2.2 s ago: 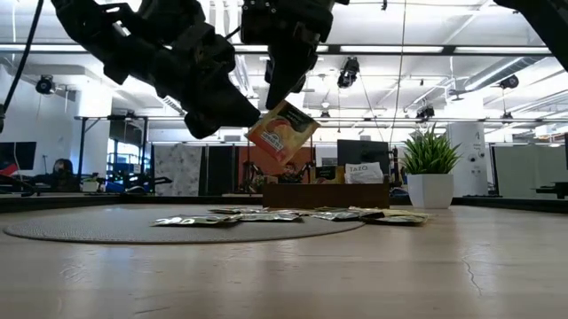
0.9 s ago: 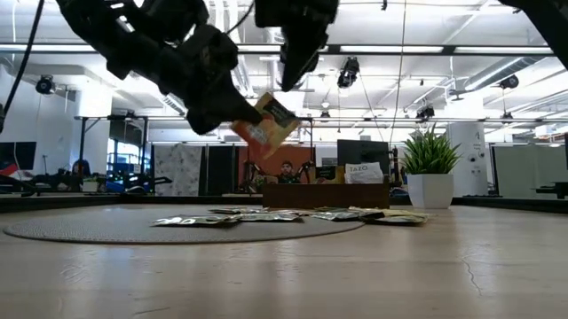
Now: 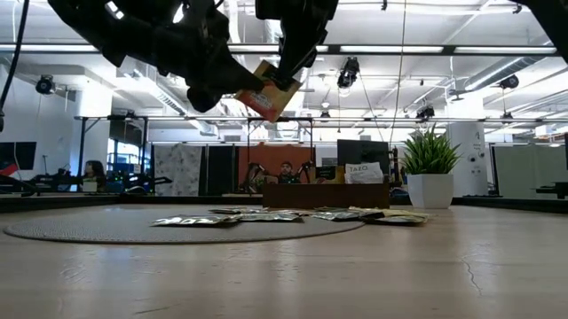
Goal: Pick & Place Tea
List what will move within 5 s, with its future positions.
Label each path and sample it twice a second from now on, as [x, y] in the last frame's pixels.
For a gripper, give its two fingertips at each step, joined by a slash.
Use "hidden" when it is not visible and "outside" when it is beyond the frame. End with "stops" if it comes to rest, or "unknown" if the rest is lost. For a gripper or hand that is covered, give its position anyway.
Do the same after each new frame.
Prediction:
orange tea packet: [268, 91] [275, 99] [292, 112] [324, 128] [325, 127] [328, 147] [330, 168] [327, 174] [323, 180] [320, 184] [320, 184]
robot's left gripper: [262, 87]/[262, 87] [262, 90]/[262, 88] [246, 121]/[252, 112] [235, 136]/[243, 127] [227, 142]/[237, 130] [211, 158]/[223, 147] [208, 164]/[219, 155] [207, 165]/[217, 157] [207, 165]/[216, 157] [204, 166]/[213, 160] [203, 170]/[211, 165]
robot's right gripper: [281, 79]/[280, 82] [281, 82]/[281, 82] [303, 101]/[303, 101] [331, 117]/[331, 117] [334, 104]/[334, 104] [335, 141]/[335, 141] [334, 152]/[334, 152] [331, 168]/[331, 168] [315, 163]/[315, 163] [319, 164]/[320, 163] [304, 147]/[304, 150]

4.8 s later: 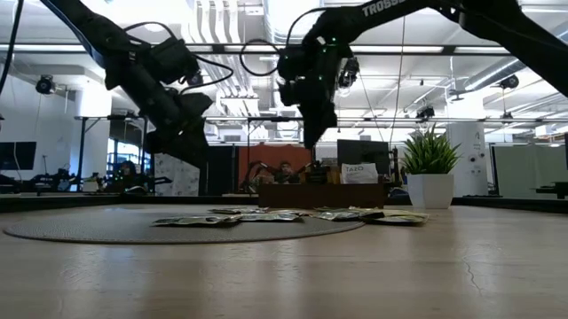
robot's left gripper: [203, 166]/[211, 161] [205, 172]/[213, 166] [205, 172]/[213, 166] [209, 169]/[217, 162] [209, 169]/[218, 162] [209, 169]/[218, 162] [206, 171]/[215, 165] [215, 172]/[220, 165] [219, 171]/[222, 163] stops
robot's right gripper: [306, 147]/[308, 150] [309, 169]/[310, 171] [322, 177]/[322, 177] [314, 160]/[315, 161] [319, 170]/[319, 171] [320, 188]/[321, 188] [310, 177]/[310, 177] [303, 164]/[304, 166] [328, 158]/[328, 160] [401, 186]/[404, 189] [312, 174]/[320, 184]

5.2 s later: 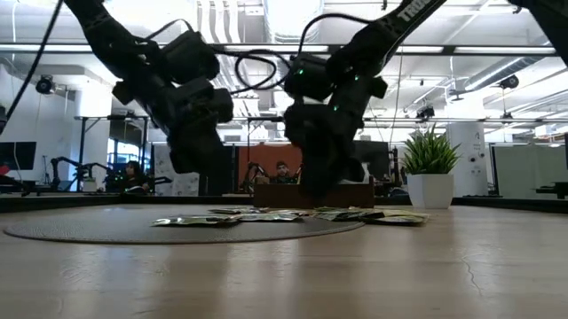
orange tea packet: [288, 212] [285, 210] [282, 209] [276, 203] [273, 170] [269, 86] [302, 35] [324, 4] stops
round grey placemat: [185, 225] [179, 226] [175, 226] [170, 227] stops
robot's left gripper: [228, 182]/[230, 171] [237, 206]/[243, 196] [250, 215]/[258, 204] [259, 208]/[265, 200] [259, 171]/[259, 171] [258, 89]/[258, 89] [297, 11]/[297, 11] outside outside [316, 6]/[316, 6] [315, 13]/[315, 13]
robot's right gripper: [301, 194]/[309, 202] [299, 211]/[307, 217] [295, 210]/[302, 216] [287, 207]/[295, 213] [292, 146]/[297, 154] [311, 73]/[313, 85] [317, 43]/[317, 57] [328, 13]/[327, 29] outside/[325, 22] outside/[329, 10] [329, 3]/[329, 4]

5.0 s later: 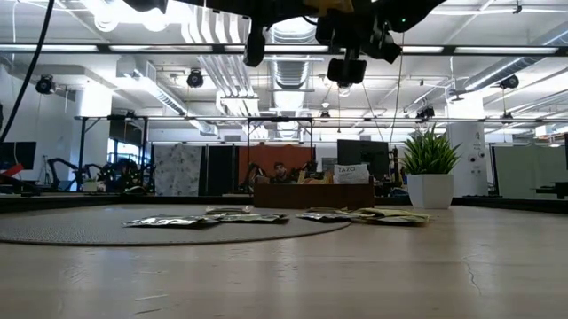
orange tea packet: [328, 4] [318, 28] [296, 85] [307, 60] [305, 59] [303, 58] [303, 58] [304, 66] [307, 90] [314, 99] [314, 105]
robot's left gripper: [315, 13]/[315, 13] [296, 27]/[297, 36] [255, 63]/[262, 59] [266, 74]/[270, 66] [273, 75]/[276, 65] [286, 65]/[287, 55] [297, 65]/[298, 55] [298, 66]/[298, 66] [299, 96]/[299, 96] [307, 105]/[307, 105] [305, 109]/[306, 109]
robot's right gripper: [329, 3]/[329, 4] [317, 29]/[317, 29] [300, 82]/[300, 82] [309, 60]/[309, 60] [308, 59]/[308, 59] [307, 58]/[307, 58] [307, 57]/[307, 58] [308, 61]/[309, 66] [329, 80]/[333, 89] [320, 89]/[321, 95] [314, 94]/[314, 96]

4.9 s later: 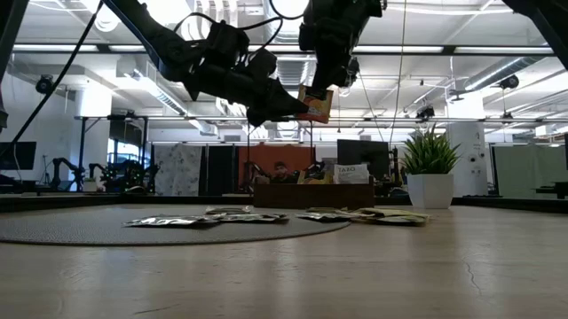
orange tea packet: [314, 105] [312, 107] [318, 121] [317, 140] [316, 160] [316, 169] [315, 166] [301, 151] [284, 134] [279, 128] [279, 128]
robot's left gripper: [306, 109]/[306, 109] [303, 115]/[303, 114] [289, 140]/[292, 138] [263, 151]/[266, 148] [240, 149]/[244, 148] [230, 152]/[234, 151] [235, 149]/[239, 147] [264, 123]/[267, 120] [276, 137]/[279, 133] [281, 142]/[283, 138] [289, 149]/[292, 145]
robot's right gripper: [313, 92]/[313, 95] [317, 97]/[317, 97] [322, 110]/[322, 110] [317, 141]/[317, 141] [319, 158]/[319, 158] [315, 176]/[315, 176] [318, 156]/[318, 156] [303, 138]/[303, 138] [293, 126]/[293, 126] [286, 119]/[286, 119] [286, 118]/[286, 118]

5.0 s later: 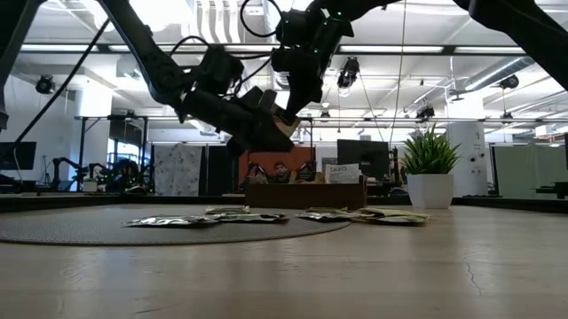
orange tea packet: [279, 128] [279, 128] [294, 129] [301, 150] [305, 169] [307, 178] [308, 183] [308, 182] [307, 181] [312, 182] [324, 184]
brown wooden tea box: [305, 196] [305, 196] [305, 196] [305, 196] [305, 196] [305, 196] [305, 196] [305, 196] [305, 196] [311, 196] [325, 196]
robot's left gripper: [289, 149]/[292, 145] [291, 152]/[294, 149] [290, 154]/[293, 151] [273, 144]/[276, 141] [242, 137]/[246, 136] [236, 139]/[239, 139] [232, 141]/[235, 141] [230, 157]/[234, 155] [240, 177]/[244, 175] [248, 196]/[252, 193] [254, 189]/[258, 185]
robot's right gripper: [286, 118]/[286, 118] [286, 117]/[286, 117] [295, 117]/[295, 117] [306, 139]/[306, 139] [304, 157]/[304, 157] [304, 169]/[304, 169] [308, 177]/[309, 177] [309, 167]/[312, 169] [309, 152]/[311, 153] [310, 152]/[311, 153] [337, 141]/[338, 142]

